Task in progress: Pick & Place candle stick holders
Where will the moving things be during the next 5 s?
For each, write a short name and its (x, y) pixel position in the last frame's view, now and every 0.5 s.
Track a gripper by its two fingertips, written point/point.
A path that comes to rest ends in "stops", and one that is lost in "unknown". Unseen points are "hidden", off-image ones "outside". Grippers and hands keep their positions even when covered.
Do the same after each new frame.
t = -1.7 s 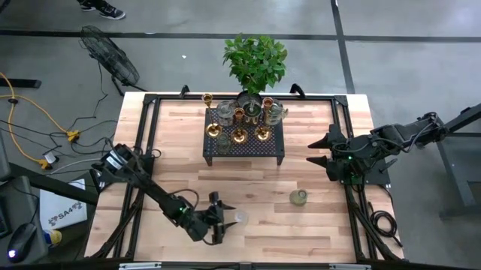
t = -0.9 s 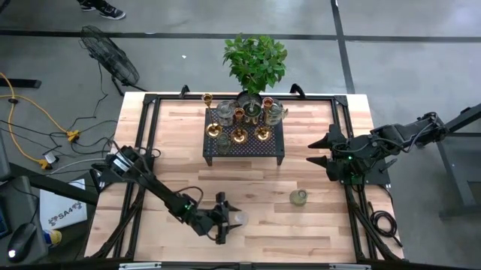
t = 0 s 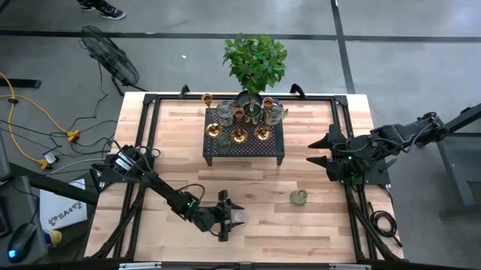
clear glass candle holder: (240, 217) (240, 216) (242, 211) (248, 197) (253, 183) (257, 162) (256, 149) (255, 145) (253, 143) stops
robot's left gripper: (244, 211)/(244, 224) (244, 214)/(244, 221) (244, 208)/(245, 214) (250, 198)/(253, 205) (254, 178)/(259, 183) (259, 153)/(264, 157) (256, 139)/(262, 143) (255, 136)/(261, 139) (252, 135)/(258, 138) stops

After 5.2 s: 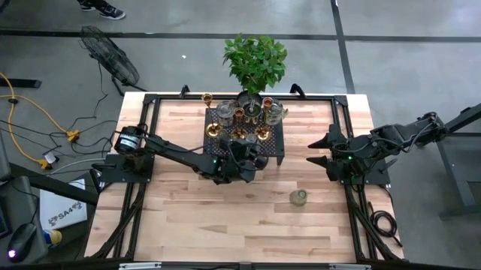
robot's left gripper: (251, 135)/(256, 138) (249, 134)/(258, 138) (245, 131)/(257, 135) (247, 128)/(259, 134) (249, 125)/(260, 131) (251, 125)/(262, 132) (262, 137)/(270, 147) (274, 163)/(274, 164) (260, 164)/(260, 164) (255, 156)/(255, 156) (255, 151)/(255, 151)

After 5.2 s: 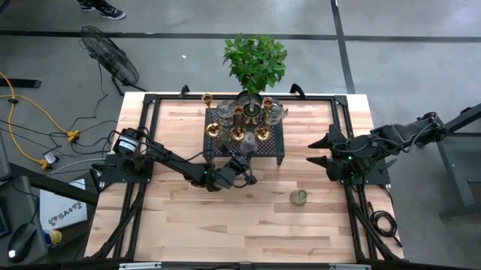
robot's left gripper: (254, 150)/(254, 150) (255, 149)/(255, 149) (264, 162)/(264, 162) (242, 169)/(242, 169) (215, 169)/(215, 169) (211, 162)/(211, 162) (203, 155)/(203, 155) (197, 155)/(197, 155) (191, 159)/(191, 159) stops

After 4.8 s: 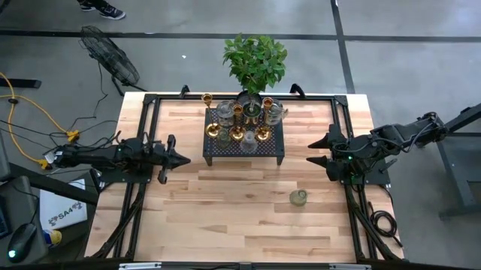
robot's right gripper: (307, 158)/(308, 147) (307, 158)/(308, 147) (307, 158)/(308, 147) (306, 159)/(307, 148) (309, 173)/(312, 163) (317, 188)/(321, 178) (313, 206)/(315, 195) (308, 202)/(309, 191) (299, 204)/(300, 192) (295, 201)/(297, 191) (295, 200)/(296, 194)

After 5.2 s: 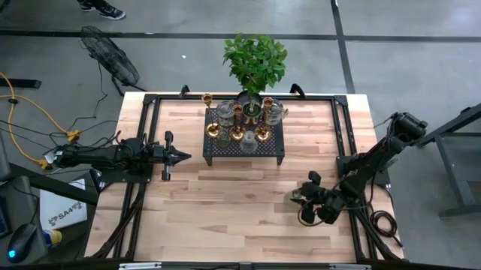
green glass candle holder: (293, 197) (280, 180) (274, 161) (273, 142) (272, 137) (274, 138) stops
robot's right gripper: (291, 199)/(293, 193) (278, 187)/(280, 181) (271, 155)/(274, 149) (273, 142)/(277, 138) (270, 143)/(274, 138) (270, 140)/(275, 135) (269, 141)/(273, 136) (267, 141)/(272, 135) (267, 141)/(272, 134) (270, 144)/(279, 133) (282, 160)/(289, 147)

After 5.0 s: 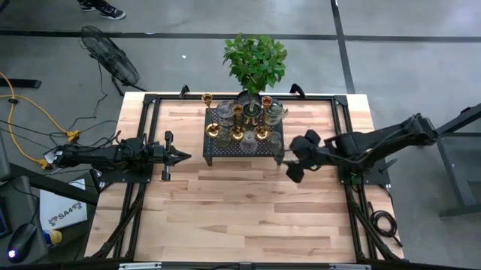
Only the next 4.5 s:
robot's right gripper: (282, 160)/(289, 147) (292, 173)/(294, 165) (295, 172)/(296, 166) (293, 174)/(292, 167) (295, 169)/(295, 167) (299, 169)/(299, 169) (297, 163)/(297, 163) stops

